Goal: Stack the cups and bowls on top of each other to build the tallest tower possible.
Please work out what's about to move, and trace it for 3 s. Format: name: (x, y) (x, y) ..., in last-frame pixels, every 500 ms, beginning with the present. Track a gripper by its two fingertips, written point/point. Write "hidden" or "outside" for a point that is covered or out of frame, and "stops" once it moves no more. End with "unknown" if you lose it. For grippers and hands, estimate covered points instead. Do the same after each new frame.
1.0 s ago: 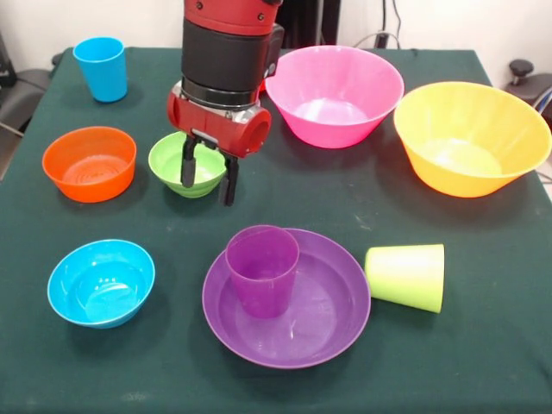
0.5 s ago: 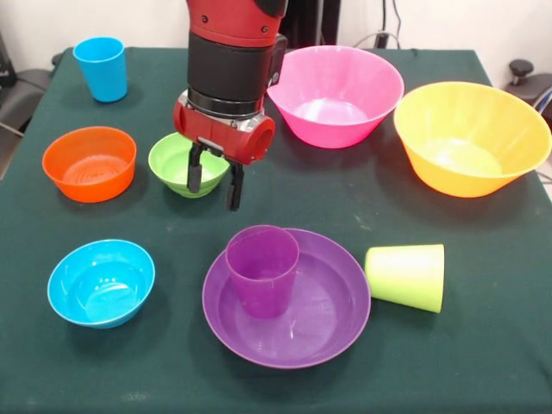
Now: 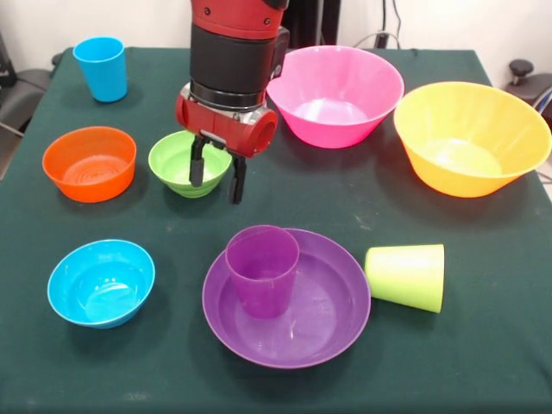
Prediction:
robot gripper: (196, 185)/(235, 202) (199, 167)/(239, 185) (206, 160)/(245, 178) (216, 166)/(254, 183) (221, 174)/(259, 190) (197, 155)/(232, 171) (180, 142)/(213, 158)

